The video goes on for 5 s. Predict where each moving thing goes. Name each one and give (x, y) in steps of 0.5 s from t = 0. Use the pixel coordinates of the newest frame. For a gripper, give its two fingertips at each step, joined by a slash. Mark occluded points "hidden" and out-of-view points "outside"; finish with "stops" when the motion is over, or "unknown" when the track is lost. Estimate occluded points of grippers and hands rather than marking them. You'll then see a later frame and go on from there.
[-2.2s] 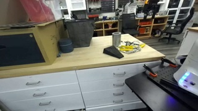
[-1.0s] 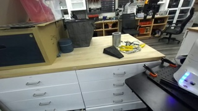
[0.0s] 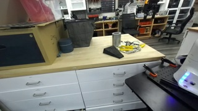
gripper: (152, 19)/(145, 19) (152, 19)/(145, 19) (150, 19)/(142, 19) (143, 19)/(136, 19) (136, 23)/(130, 24) (135, 28)/(129, 30) (136, 29)/(129, 30) (136, 28)/(129, 30) (136, 28)/(129, 30) (135, 32)/(129, 34) (140, 39)/(134, 41)

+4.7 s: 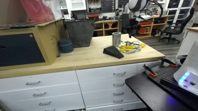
gripper: (136, 35)/(130, 38) (143, 41)/(137, 43) (144, 44)/(137, 45) (142, 43)/(134, 44) (144, 44)/(135, 44) (143, 47)/(134, 46) (142, 47)/(133, 46) (142, 47)/(134, 45) (141, 47)/(133, 45) (137, 48)/(132, 47) (135, 47)/(134, 47)

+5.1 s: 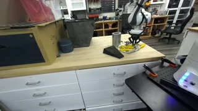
gripper: (134, 47)/(133, 46) (135, 45)/(134, 45) (138, 49)/(134, 49) (142, 49)/(133, 49) (143, 45)/(134, 45) (141, 44)/(132, 43) (141, 45)/(132, 45) (141, 46)/(132, 46) (138, 47)/(132, 46) (134, 46)/(133, 46) (136, 47)/(133, 46)

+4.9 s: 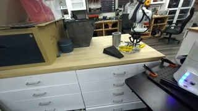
gripper: (135, 47)/(133, 46) (141, 47)/(134, 46) (141, 48)/(135, 47) (140, 48)/(135, 47) (138, 47)/(136, 47) (136, 47)/(136, 47) (138, 47)/(133, 47) (137, 47)/(135, 47) (136, 47)/(136, 47) (137, 40)/(137, 40) (138, 36)/(138, 36)

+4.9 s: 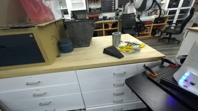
black and yellow screwdriver: (136, 45) (136, 45) (136, 45) (137, 45) (137, 46) (139, 47) (141, 48) (142, 47) (142, 45) (143, 43) (137, 33)
gripper: (138, 36)/(138, 36) (142, 41)/(138, 41) (146, 45)/(137, 46) (144, 47)/(136, 48) (146, 46)/(137, 48) (149, 46)/(140, 48) (148, 47)/(140, 49) (146, 49)/(143, 50) (144, 49)/(143, 49) (143, 43)/(142, 43) (141, 33)/(140, 33)

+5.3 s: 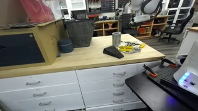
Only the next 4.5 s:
black and yellow screwdriver: (133, 27) hidden hidden hidden hidden hidden hidden hidden hidden (117, 36)
gripper: (136, 29)/(135, 29) (127, 23)/(127, 23) (123, 23)/(123, 23) (121, 26)/(120, 26) (118, 26)/(117, 26) (116, 29)/(116, 29) (116, 33)/(116, 33) (119, 33)/(115, 34) stops

